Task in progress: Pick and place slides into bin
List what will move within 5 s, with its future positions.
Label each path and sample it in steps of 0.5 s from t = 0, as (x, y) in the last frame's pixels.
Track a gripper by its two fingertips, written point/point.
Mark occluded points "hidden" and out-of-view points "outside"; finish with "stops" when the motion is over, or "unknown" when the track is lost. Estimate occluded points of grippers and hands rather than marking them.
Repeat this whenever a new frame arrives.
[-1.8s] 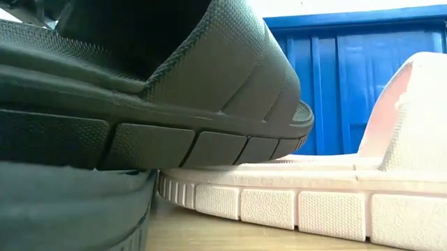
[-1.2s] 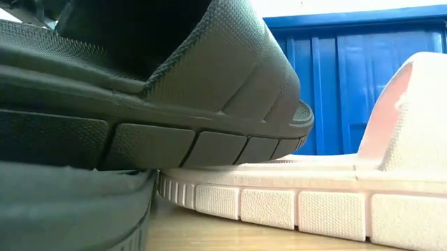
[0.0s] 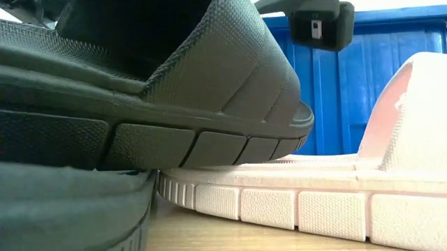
black slide sandal: (143, 89) (143, 89) (142, 92) (143, 88) (140, 90) (137, 92) (133, 90) (132, 61) (143, 3) hidden hidden
black robot gripper: (297, 14)/(318, 43) (290, 49)/(318, 73) (286, 57)/(306, 85) (295, 71)/(311, 99) (296, 82)/(312, 111) (298, 93)/(312, 124) (298, 95)/(312, 131) (293, 61)/(304, 111) (276, 24)/(286, 70) outside outside

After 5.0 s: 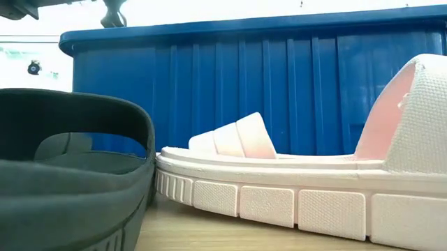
black slide sandal: hidden hidden hidden hidden hidden hidden hidden hidden (195, 6) (207, 10) (235, 4)
black robot gripper: outside outside outside outside outside outside outside outside outside (206, 4)/(196, 16) (213, 2)/(206, 9)

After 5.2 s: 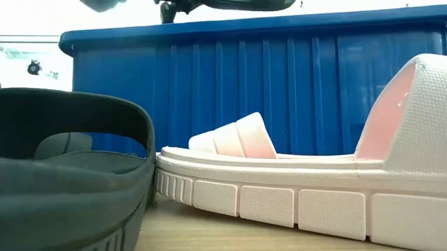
black slide sandal: (246, 2) hidden hidden hidden (274, 1) (272, 2) (272, 2) (271, 2) (266, 1) hidden hidden

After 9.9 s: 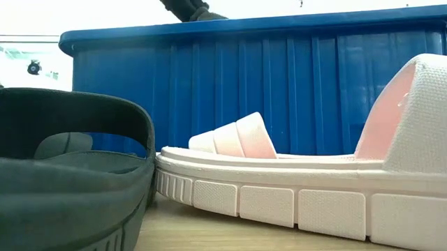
black robot gripper: (234, 45)/(220, 54) (179, 51)/(162, 58) (168, 73)/(147, 80) (166, 85)/(145, 92) (166, 86)/(145, 93) (168, 89)/(141, 96) (173, 87)/(139, 94) (184, 75)/(144, 81) (195, 47)/(149, 51) (206, 19)/(153, 21) (209, 13)/(155, 15)

